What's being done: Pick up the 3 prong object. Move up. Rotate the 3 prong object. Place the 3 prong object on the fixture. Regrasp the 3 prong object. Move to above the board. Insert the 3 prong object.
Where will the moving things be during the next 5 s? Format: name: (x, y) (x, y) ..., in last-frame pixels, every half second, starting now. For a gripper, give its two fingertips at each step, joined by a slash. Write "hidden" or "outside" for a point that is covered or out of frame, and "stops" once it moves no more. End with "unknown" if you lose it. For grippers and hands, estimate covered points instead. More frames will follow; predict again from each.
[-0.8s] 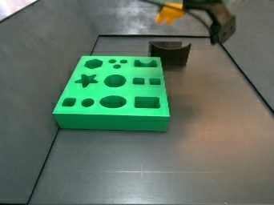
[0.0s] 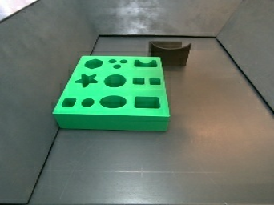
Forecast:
orange three-prong object: hidden hidden hidden (135, 0) (135, 0) (132, 0) (129, 8) (116, 28) (112, 32) (114, 38) (114, 42)
gripper: outside outside outside outside outside outside (141, 4)/outside (124, 30)/(112, 24) (118, 32)/(108, 27) (117, 37)/(109, 33) (117, 44)/(110, 38)

